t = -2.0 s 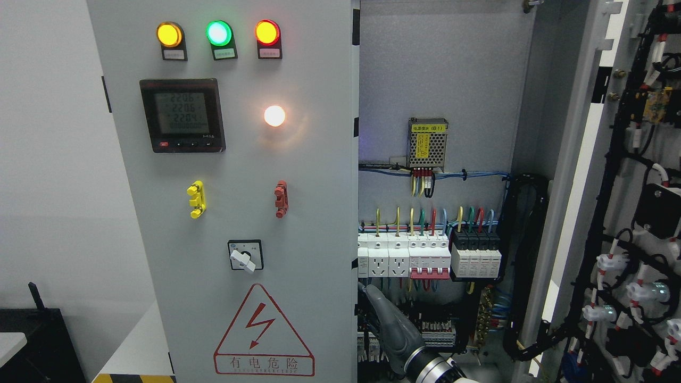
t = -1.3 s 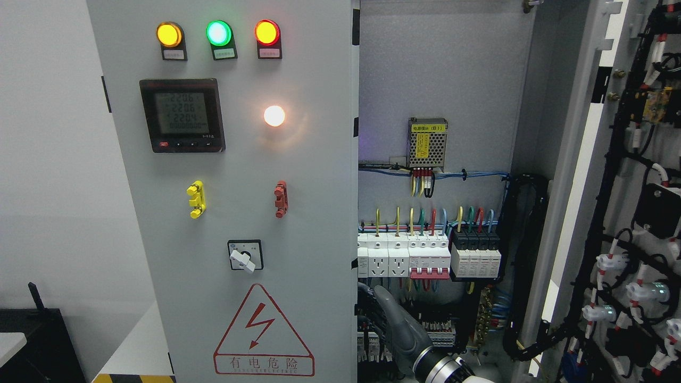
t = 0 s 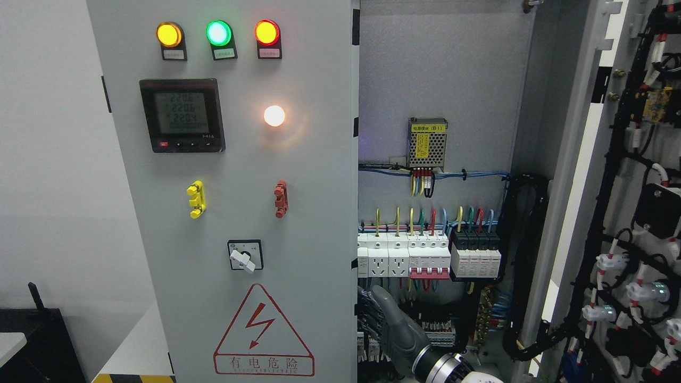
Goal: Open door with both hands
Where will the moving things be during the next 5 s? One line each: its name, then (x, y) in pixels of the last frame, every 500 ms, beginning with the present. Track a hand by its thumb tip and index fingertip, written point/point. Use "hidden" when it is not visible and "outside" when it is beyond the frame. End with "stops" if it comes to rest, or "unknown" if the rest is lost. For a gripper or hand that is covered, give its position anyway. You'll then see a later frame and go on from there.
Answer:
grey cabinet door with meter and indicator lights: (243, 183) (243, 183) (242, 183) (242, 183) (242, 183) (241, 183) (240, 183) (239, 183) (238, 183) (234, 182) (229, 181)
right robot hand: (376, 287)/(350, 286) (376, 284)/(349, 285) (375, 284)/(348, 286) (373, 285)/(347, 287) (372, 285)/(348, 289) (370, 287)/(347, 292) (367, 291)/(344, 296) (363, 295)/(342, 300) (358, 301)/(336, 307) (354, 309)/(331, 314) (348, 321)/(322, 327)

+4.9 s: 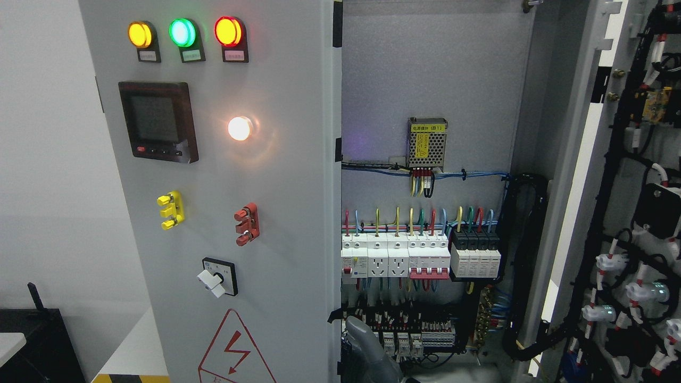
grey cabinet door with meter and indicator lights: (231, 181) (221, 180) (212, 179) (198, 177) (180, 175) (155, 174) (132, 175) (117, 178) (100, 184) (82, 194) (73, 203)
right robot hand: (350, 318)/(325, 323) (339, 333)/(312, 340) (324, 353)/(295, 361) (310, 369)/(277, 378) (302, 378)/(266, 382) outside outside outside outside outside outside

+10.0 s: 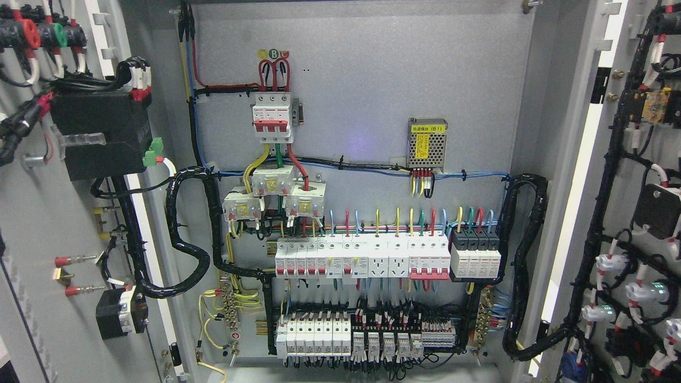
grey cabinet door with meter and indicator lights: (71, 204) (71, 204) (71, 204) (71, 204) (68, 206) (63, 208) (59, 209) (55, 209) (52, 209) stops

